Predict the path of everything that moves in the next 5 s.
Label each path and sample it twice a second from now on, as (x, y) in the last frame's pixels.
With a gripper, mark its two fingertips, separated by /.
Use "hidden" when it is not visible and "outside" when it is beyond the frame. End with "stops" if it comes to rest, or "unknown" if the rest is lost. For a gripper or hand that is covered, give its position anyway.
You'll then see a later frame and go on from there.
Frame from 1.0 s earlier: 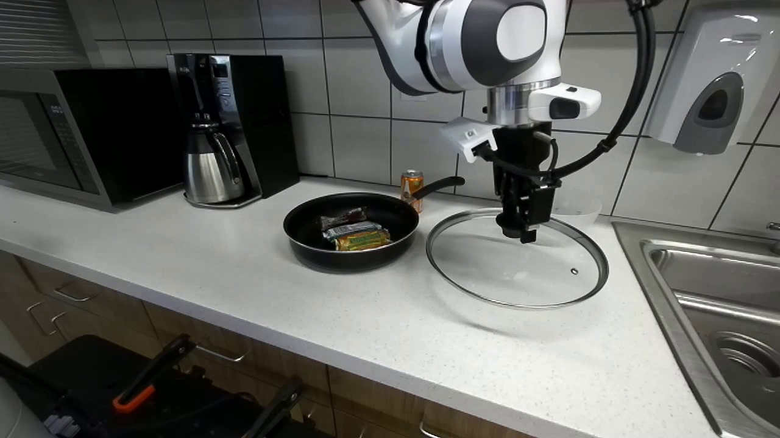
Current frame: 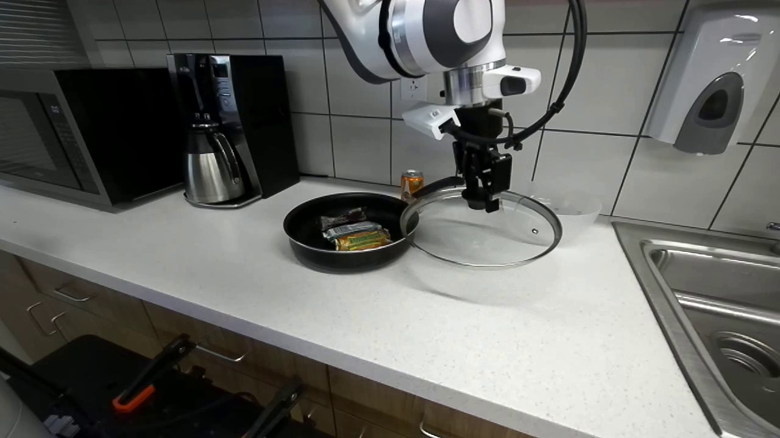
glass lid with black knob: (481, 225) (450, 212) (417, 204) (392, 200) (372, 198) (354, 198) (347, 211) (349, 218) stops
gripper: (493, 211)/(474, 201) (463, 200)/(446, 191) (428, 190)/(412, 182) (404, 185)/(389, 179) (386, 179)/(371, 173) (368, 182)/(352, 177) (360, 196)/(343, 190) (363, 202)/(346, 197) stops

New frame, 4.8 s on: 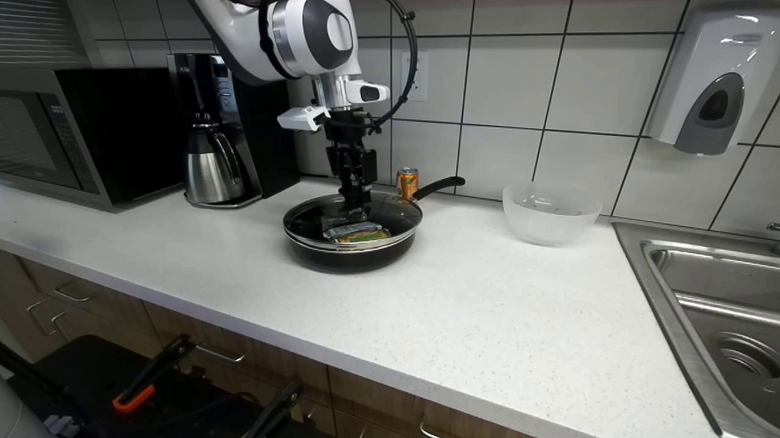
gripper: (366, 202)/(350, 198) (365, 203)/(349, 198) (365, 203)/(349, 198) (364, 204)/(349, 198) (367, 203)/(346, 194) (370, 195)/(347, 186) (362, 181)/(336, 173) (344, 177)/(313, 170) (331, 175)/(293, 169) (324, 173)/(283, 168) (324, 175)/(283, 169)

